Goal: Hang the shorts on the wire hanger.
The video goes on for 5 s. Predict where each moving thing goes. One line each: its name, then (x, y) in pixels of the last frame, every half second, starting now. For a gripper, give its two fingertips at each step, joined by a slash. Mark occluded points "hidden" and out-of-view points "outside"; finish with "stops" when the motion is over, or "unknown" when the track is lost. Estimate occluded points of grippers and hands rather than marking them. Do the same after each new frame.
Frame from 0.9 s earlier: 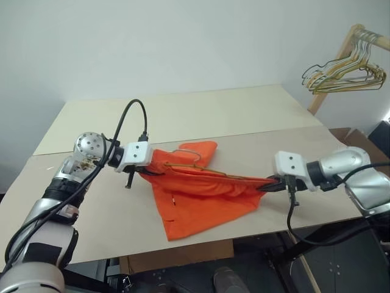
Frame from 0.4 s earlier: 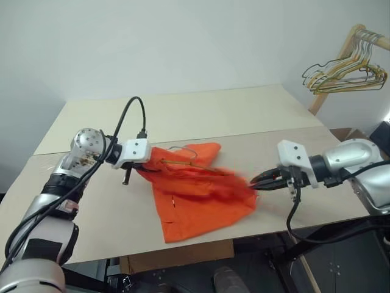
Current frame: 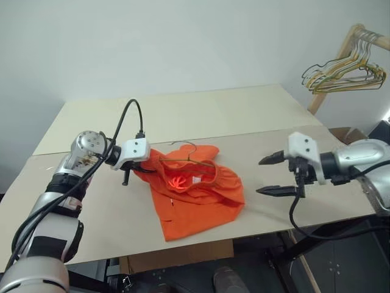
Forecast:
orange shorts: (191, 192) (194, 190) (192, 188) (209, 192) (225, 195) (278, 178) (330, 162) (355, 159) (359, 164) (363, 169) (364, 172)
wire hanger: (188, 164) (190, 160) (190, 159) (219, 158) (249, 157) hidden hidden hidden hidden hidden hidden
left gripper: (157, 169)/(157, 172) (160, 165)/(160, 168) (159, 165)/(158, 168) (160, 130)/(166, 143) (160, 95)/(174, 118) (169, 80)/(186, 100) (177, 70)/(196, 90) (179, 62)/(199, 81) (179, 56)/(198, 75) (179, 50)/(198, 70) (179, 47)/(197, 67)
right gripper: (258, 163)/(256, 190) (230, 161)/(224, 186) (224, 172)/(224, 176) (246, 185)/(246, 189) (267, 198)/(267, 201) outside outside outside outside outside outside

